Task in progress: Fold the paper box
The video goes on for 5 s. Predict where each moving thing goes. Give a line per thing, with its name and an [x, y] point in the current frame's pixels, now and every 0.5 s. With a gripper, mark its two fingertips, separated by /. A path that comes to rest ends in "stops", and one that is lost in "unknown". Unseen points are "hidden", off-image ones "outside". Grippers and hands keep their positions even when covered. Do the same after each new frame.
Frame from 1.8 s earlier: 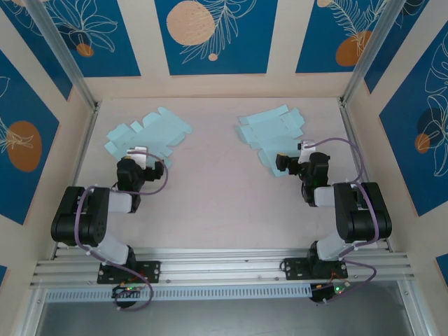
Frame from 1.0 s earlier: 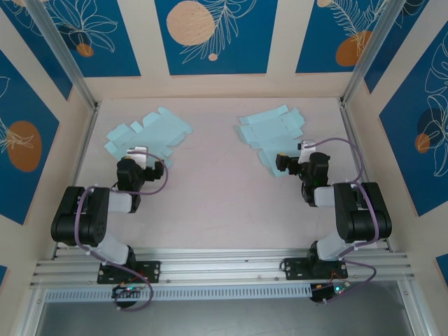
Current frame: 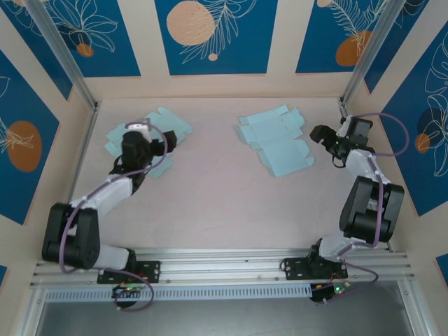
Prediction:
light blue paper box blank: [275, 139] [275, 139] [275, 139] [272, 147] [260, 154] [241, 161] [223, 167] [216, 170] [216, 170] [215, 170] [216, 154]
robot's left gripper: [150, 137]/[172, 133] [221, 136]/[241, 131] [233, 136]/[252, 132] [245, 134]/[245, 134] [235, 126]/[235, 126] [205, 123]/[205, 123] [191, 146]/[192, 146] [179, 156]/[179, 156] [180, 156]/[181, 156] [181, 156]/[181, 156] [162, 138]/[182, 144]
robot's right gripper: [314, 133]/[329, 144] [301, 140]/[319, 152] [300, 139]/[318, 150] [299, 135]/[318, 145] [287, 137]/[307, 146] [277, 140]/[298, 147] [258, 156]/[276, 163] [242, 162]/[257, 167] [238, 158]/[252, 161] [236, 156]/[240, 157] [241, 148]/[242, 148]

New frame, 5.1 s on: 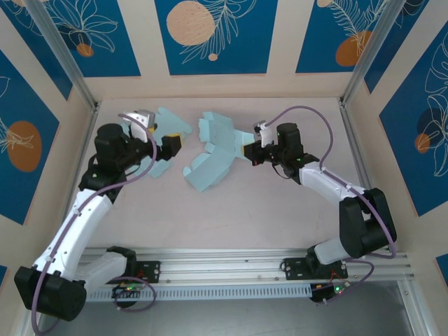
light blue paper box blank: [217, 150] [213, 155] [210, 158] [209, 162] [216, 166] [227, 166] [228, 159] [227, 157] [225, 158] stops
robot's left gripper: [157, 126]/[179, 135] [173, 108]/[190, 130] [190, 116]/[196, 136] [200, 121]/[202, 135] [205, 130]/[205, 131] [212, 139]/[212, 139] [211, 132]/[212, 132] [216, 131]/[216, 132] [217, 134]/[217, 134] [216, 136]/[216, 136] [217, 140]/[217, 140]
robot's right gripper: [242, 148]/[243, 147] [240, 150]/[240, 150] [238, 150]/[238, 149] [237, 153]/[238, 152] [240, 151]/[240, 151] [246, 144]/[252, 141] [259, 131]/[274, 130] [250, 127]/[265, 130] [235, 126]/[249, 131] [229, 130]/[240, 137] [232, 135]/[241, 141]

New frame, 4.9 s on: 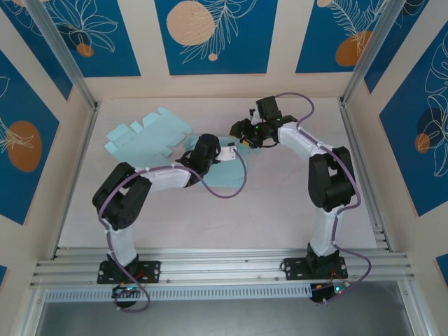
light blue paper box blank: [222, 159] [222, 160] [223, 161] [222, 162] [222, 162] [221, 162] [220, 163] [219, 165] stops
robot's right gripper: [231, 135]/[239, 141] [243, 136]/[253, 142] [257, 163]/[261, 166] [246, 160]/[251, 163] [245, 158]/[253, 162] [238, 155]/[243, 157] [235, 155]/[239, 157] [242, 159]/[249, 161] [266, 145]/[274, 149] [257, 140]/[261, 144] [246, 148]/[250, 151]

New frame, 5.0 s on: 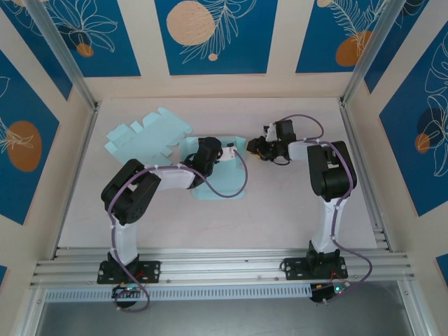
robot's right gripper: [246, 148]/[250, 151] [243, 152]/[248, 155] [239, 156]/[246, 159] [239, 157]/[246, 159] [237, 164]/[246, 165] [235, 165]/[244, 165] [236, 166]/[246, 166] [242, 167]/[253, 166] [257, 160]/[266, 161] [246, 159]/[254, 159] [238, 162]/[245, 160]

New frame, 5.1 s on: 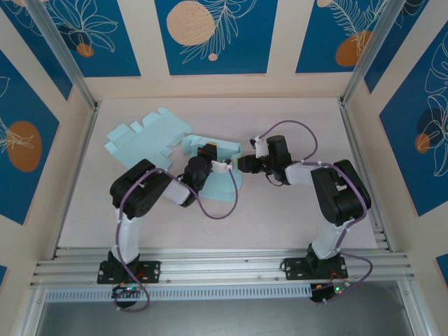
light blue paper box blank: [214, 167] [214, 166] [215, 167] [218, 168] [220, 174] [222, 182] [223, 189] [222, 190] [220, 188] [219, 185] [218, 185]
robot's left gripper: [215, 144]/[215, 145] [215, 144]/[215, 145] [216, 145]/[216, 145] [217, 144]/[217, 146] [196, 126]/[215, 145] [152, 142]/[181, 148] [168, 158]/[193, 163] [169, 165]/[192, 166] [180, 169]/[197, 169] [174, 171]/[192, 169] [170, 197]/[184, 191]
robot's right gripper: [237, 162]/[245, 160] [234, 164]/[242, 162] [232, 158]/[240, 156] [237, 154]/[240, 153] [235, 153]/[237, 153] [239, 161]/[240, 161] [240, 171]/[242, 171] [240, 171]/[241, 171] [237, 170]/[239, 170] stops

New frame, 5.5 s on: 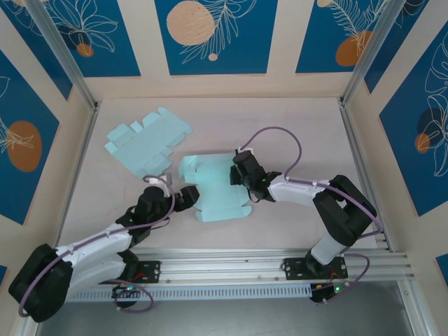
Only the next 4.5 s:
robot's left gripper: [180, 194]/[197, 189] [189, 179]/[206, 175] [192, 174]/[210, 173] [158, 165]/[180, 167] [139, 161]/[161, 157] [165, 163]/[181, 162] [178, 170]/[190, 169] [190, 168]/[199, 171] [194, 163]/[201, 167] [190, 160]/[195, 163]

